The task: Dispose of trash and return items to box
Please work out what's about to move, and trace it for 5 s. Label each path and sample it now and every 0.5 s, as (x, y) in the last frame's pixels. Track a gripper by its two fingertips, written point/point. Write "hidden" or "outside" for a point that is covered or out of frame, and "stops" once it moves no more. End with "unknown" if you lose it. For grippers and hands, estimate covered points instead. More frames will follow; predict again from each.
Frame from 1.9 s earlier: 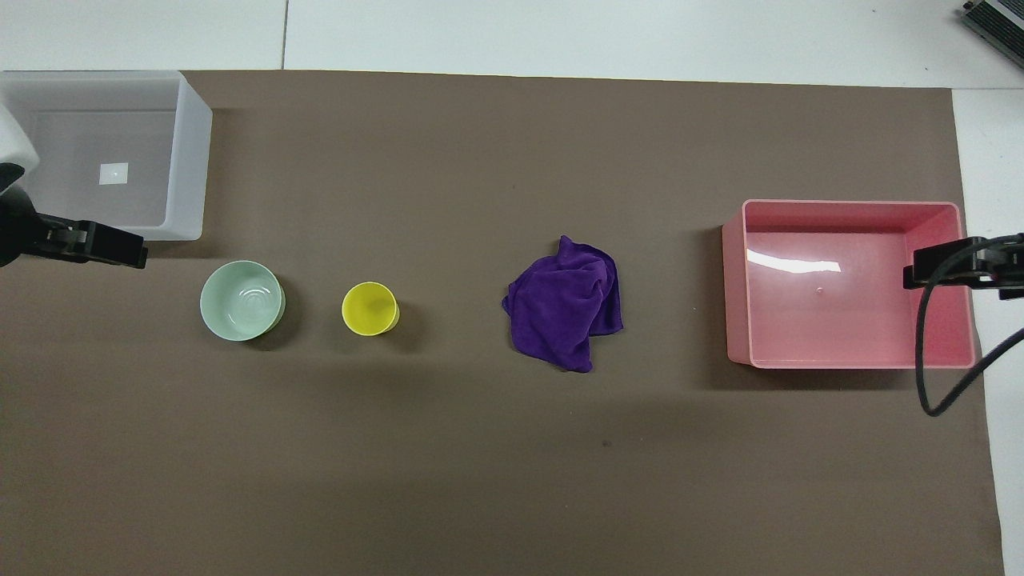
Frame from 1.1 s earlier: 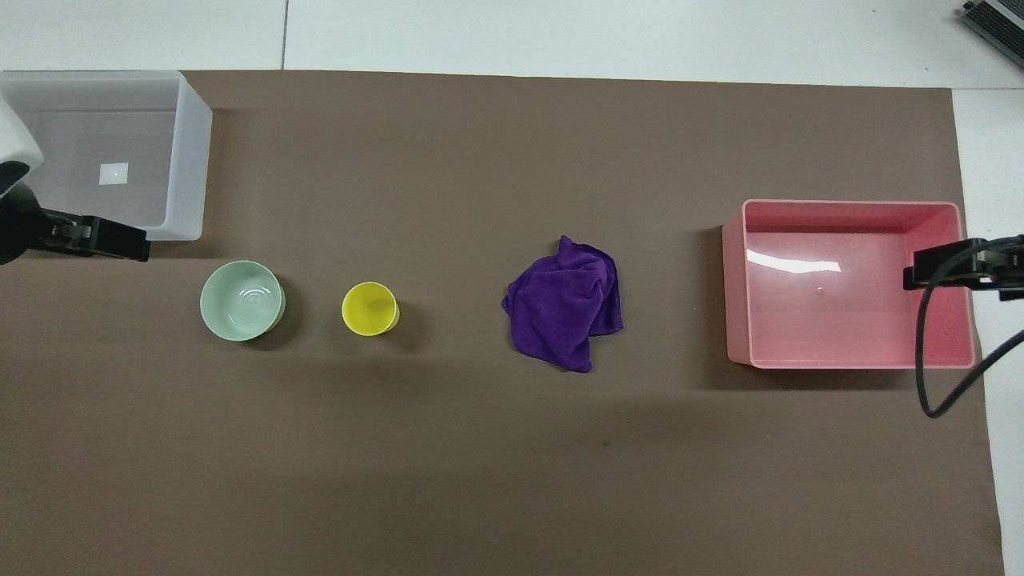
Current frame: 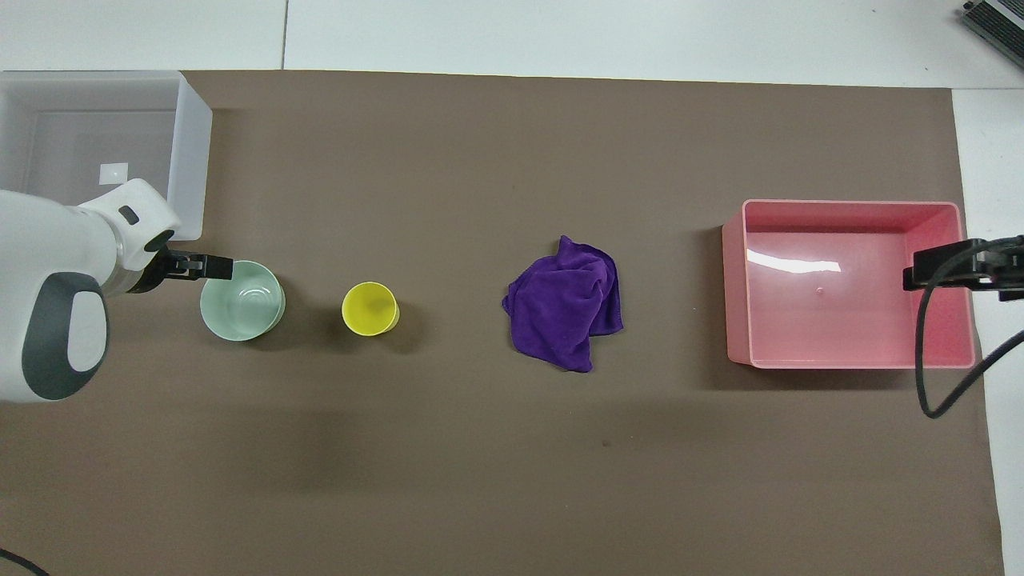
pale green bowl: (243, 301) (243, 301) (243, 301) (232, 277) (198, 225) (131, 162) (96, 133) (92, 146) (97, 160) stops
purple cloth: (563, 304) (563, 304) (563, 304) (563, 304) (563, 304) (563, 304) (563, 304) (563, 304) (563, 304) (565, 303) (594, 289)
robot's left gripper: (224, 270)/(160, 266) (232, 280)/(175, 277) (233, 297)/(196, 295) (205, 284)/(202, 284) (158, 223)/(155, 223) (92, 168)/(90, 168) (48, 131)/(46, 132) (51, 152)/(49, 153) (72, 168)/(53, 171) (72, 142)/(6, 146) (134, 154)/(59, 147)
robot's right gripper: (1001, 290)/(910, 280) (1002, 287)/(912, 277) (1005, 288)/(915, 277) (947, 263)/(860, 255) (781, 236)/(707, 231) (675, 237)/(611, 237) (619, 256)/(563, 255) (607, 271)/(552, 269) (600, 279)/(560, 277) (576, 282)/(573, 282) (606, 265)/(603, 264)

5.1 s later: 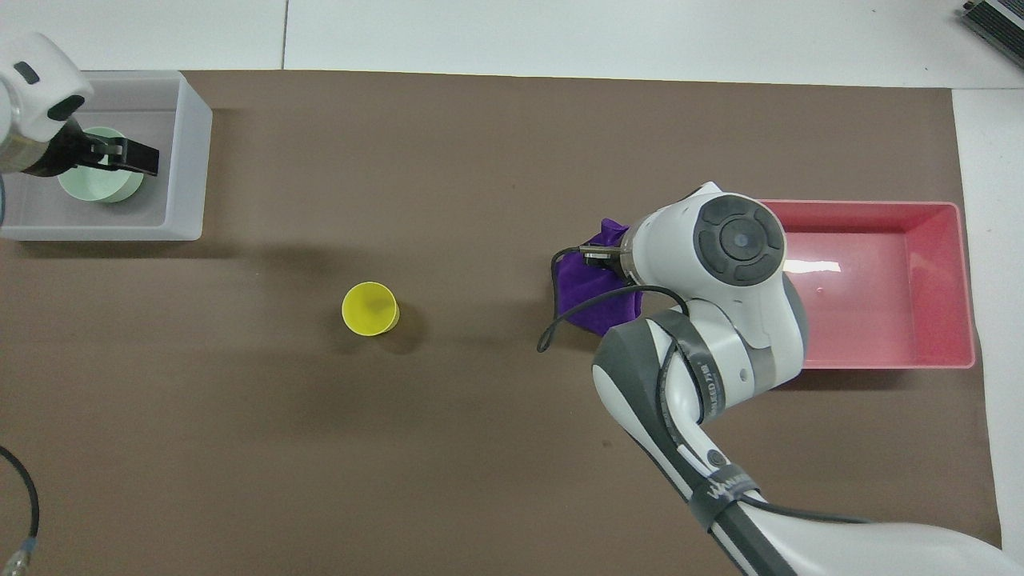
yellow cup: (371, 309) (371, 309) (371, 309) (371, 309) (361, 300) (289, 248) (158, 187) (84, 155) (74, 157) (89, 168) (89, 170)
purple cloth: (603, 285) (690, 285) (770, 291) (843, 285) (862, 274) (826, 291) (807, 301) stops
robot's left gripper: (150, 169)/(75, 162) (282, 244)/(214, 239) (337, 286)/(275, 278) (362, 304)/(312, 298) (352, 301)/(350, 301) (262, 243)/(260, 243) (121, 187)/(119, 187) (47, 157)/(45, 157) (52, 165)/(49, 165) (66, 171)/(60, 172) (78, 166)/(26, 171)
robot's right gripper: (616, 263)/(613, 263) (709, 262)/(704, 261) (795, 266)/(791, 266) (897, 266)/(893, 266) (894, 251)/(890, 251) (851, 274)/(847, 273) (835, 280)/(826, 279) (874, 260)/(817, 254) (880, 257)/(812, 249) (963, 270)/(881, 259) (998, 280)/(909, 268)

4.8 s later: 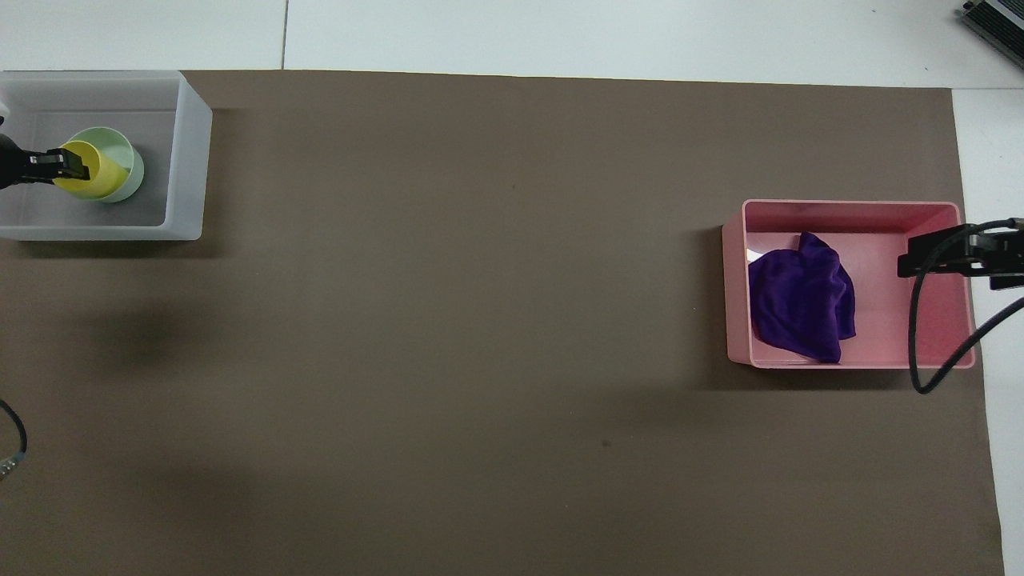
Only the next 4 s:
robot's left gripper: (79, 174)/(49, 178) (81, 152)/(17, 151) (160, 200)/(90, 188) (212, 237)/(136, 225) (171, 235)/(85, 220) (172, 233)/(87, 219) (155, 240)/(69, 228) (158, 256)/(73, 243) (163, 259)/(78, 246)

